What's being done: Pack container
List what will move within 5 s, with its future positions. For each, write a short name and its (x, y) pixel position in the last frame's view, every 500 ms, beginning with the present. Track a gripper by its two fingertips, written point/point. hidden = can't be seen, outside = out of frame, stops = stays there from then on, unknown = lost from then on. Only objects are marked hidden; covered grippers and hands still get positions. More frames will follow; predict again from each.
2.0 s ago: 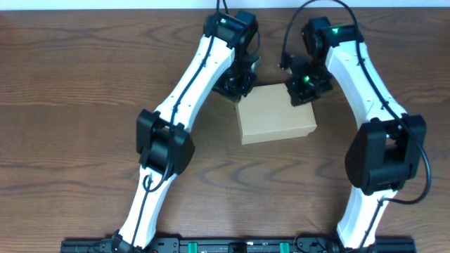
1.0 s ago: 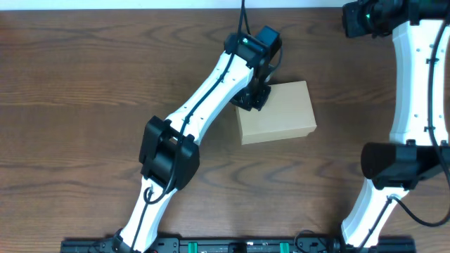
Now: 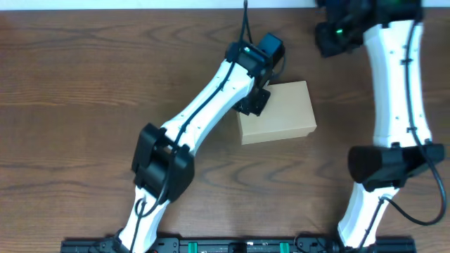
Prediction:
robot's left gripper: (245, 109)/(245, 110) (231, 111)/(232, 111) (240, 106)/(240, 106) (248, 113)/(249, 113) (256, 115)/(256, 115) (257, 123)/(257, 123) (257, 123)/(258, 123) (244, 104)/(245, 105) (189, 86)/(191, 86) stops
robot's right gripper: (323, 46)/(325, 45) (322, 76)/(324, 75) (314, 117)/(318, 116) (302, 125)/(306, 124) (308, 120)/(308, 120) (307, 123)/(307, 123) (305, 125)/(306, 125) (305, 104)/(307, 104) (325, 105)/(325, 105) (315, 132)/(315, 132) (310, 128)/(310, 128)

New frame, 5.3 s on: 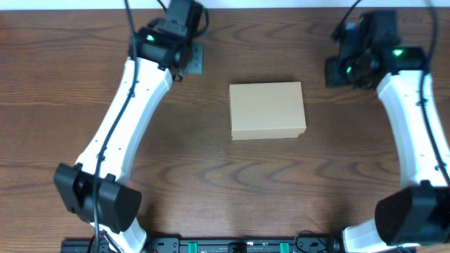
robot's left gripper: (181, 55)/(182, 55) (112, 32)/(121, 32) (95, 33)/(138, 32) (95, 33)/(138, 32) (94, 32)/(138, 31) outside/(1, 61) (15, 173)/(44, 143) (58, 155)/(72, 132) (69, 163)/(80, 140) (76, 166)/(88, 142) (76, 166)/(89, 142)
robot's right gripper: (330, 70)/(330, 70) (366, 38)/(376, 37) (350, 38)/(397, 29) stops

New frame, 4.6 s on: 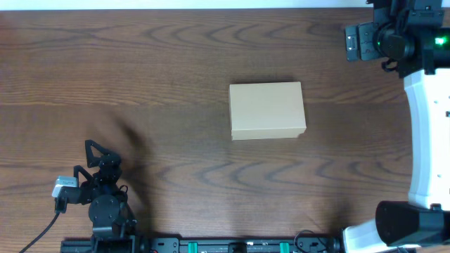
robot's left gripper: (76, 166)/(89, 142) (76, 166)/(89, 142) (76, 166)/(89, 142) (87, 161)/(85, 142) (94, 158)/(75, 147) (73, 165)/(97, 140) (73, 158)/(110, 140) stops
robot's right gripper: (351, 38)/(397, 29) (351, 38)/(397, 29) (351, 38)/(397, 29) (351, 38)/(397, 29) (351, 38)/(397, 29) (351, 38)/(397, 29) (351, 38)/(397, 29) (351, 38)/(397, 29) (351, 38)/(397, 29) (424, 24)/outside (399, 120)/(447, 136)

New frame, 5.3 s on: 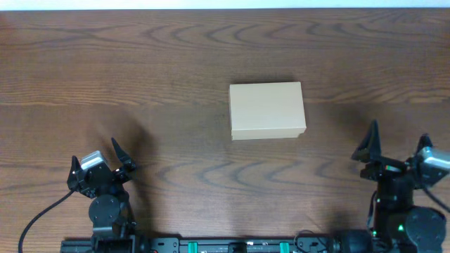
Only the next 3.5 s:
robot's right gripper: (375, 121)/(421, 133) (356, 134)/(405, 138) (335, 135)/(376, 136) (330, 139)/(370, 138) stops

